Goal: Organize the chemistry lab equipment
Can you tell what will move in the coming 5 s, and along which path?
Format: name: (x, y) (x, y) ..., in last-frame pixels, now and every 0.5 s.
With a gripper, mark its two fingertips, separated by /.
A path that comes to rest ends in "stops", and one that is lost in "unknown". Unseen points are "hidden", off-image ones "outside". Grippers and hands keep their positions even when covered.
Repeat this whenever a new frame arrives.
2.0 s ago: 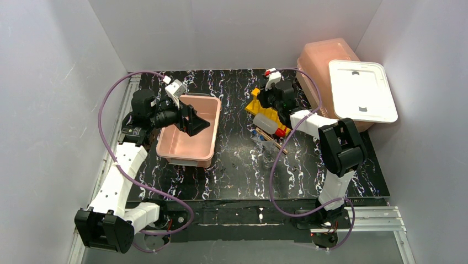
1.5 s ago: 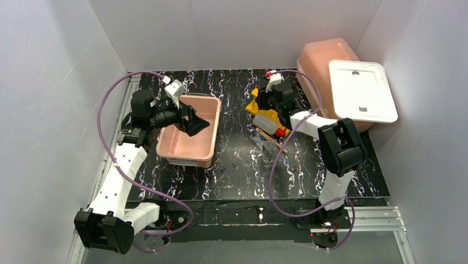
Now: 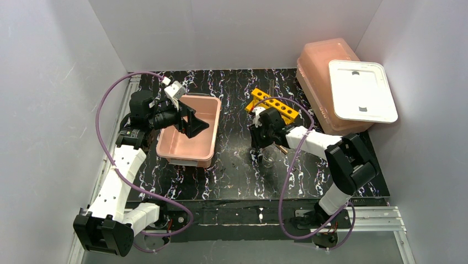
robot's right gripper: (252, 145)/(258, 142) (255, 142)/(263, 139) (252, 144)/(258, 141) (251, 144)/(258, 141) (246, 140)/(253, 137) (243, 145)/(250, 142) (244, 144)/(250, 141) (243, 145)/(249, 143) (242, 139)/(243, 138) (236, 131)/(243, 128) (238, 140)/(247, 136)

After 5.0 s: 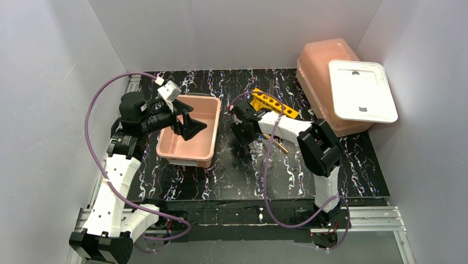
clear glass test tube: (245, 147) (245, 147) (245, 147) (244, 141) (237, 121) (209, 103) (203, 102) stops
robot's left gripper: (194, 109)/(207, 125) (194, 109)/(207, 125) (194, 108)/(207, 125) (194, 109)/(206, 126) (195, 106)/(207, 124) (201, 103)/(211, 120) (201, 99)/(210, 116) (206, 105)/(209, 116) (208, 108)/(209, 113) (208, 111)/(209, 112) (209, 114)/(209, 115)
robot's right gripper: (240, 146)/(248, 142) (239, 144)/(246, 141) (241, 145)/(245, 143) (244, 142)/(246, 142) (233, 108)/(235, 107) (209, 100)/(210, 99) (203, 101)/(204, 99) (202, 101)/(203, 99) (201, 104)/(202, 102) (201, 104)/(202, 101) (199, 102)/(201, 96)

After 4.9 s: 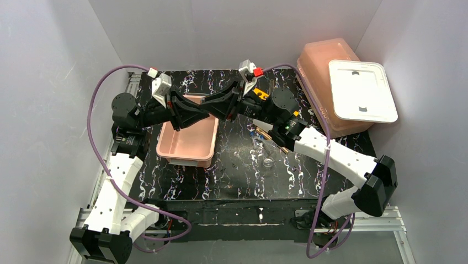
clear glass test tube: (201, 104) (201, 105) (201, 107) (227, 103) (261, 106) (275, 104) (278, 104) (278, 105) stops
robot's left gripper: (209, 112)/(209, 114) (209, 114)/(209, 116) (208, 114)/(209, 116) (205, 103)/(211, 124) stops
robot's right gripper: (200, 104)/(202, 98) (198, 105)/(200, 99) (198, 105)/(199, 103) (229, 92)/(230, 91) (267, 99)/(270, 99) (278, 96)/(280, 96) (278, 99)/(281, 98) (278, 99)/(281, 99) stops

